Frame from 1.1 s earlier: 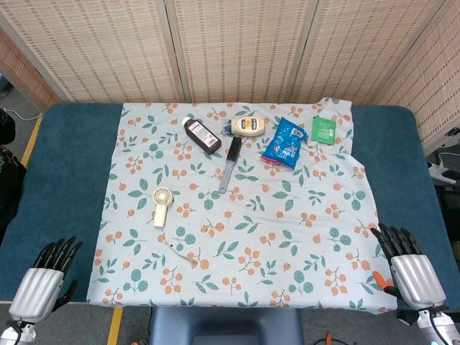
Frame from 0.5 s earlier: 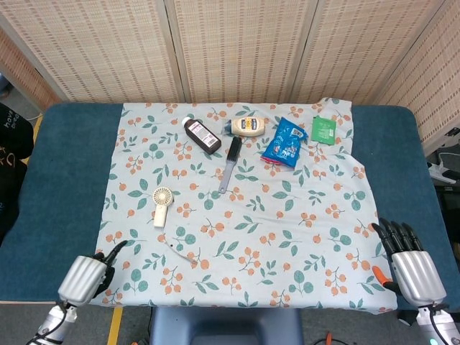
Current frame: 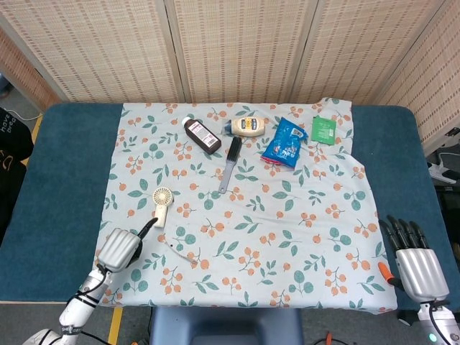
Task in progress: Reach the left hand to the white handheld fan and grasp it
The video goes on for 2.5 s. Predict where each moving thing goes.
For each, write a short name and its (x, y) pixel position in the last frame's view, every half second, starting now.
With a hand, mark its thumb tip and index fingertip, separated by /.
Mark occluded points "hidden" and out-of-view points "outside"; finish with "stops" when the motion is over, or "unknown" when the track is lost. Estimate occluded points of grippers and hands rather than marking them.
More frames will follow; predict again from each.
left robot hand: (140, 242)/(157, 218) (149, 234)/(164, 212) (148, 231)/(163, 209) (146, 230)/(161, 208) stops

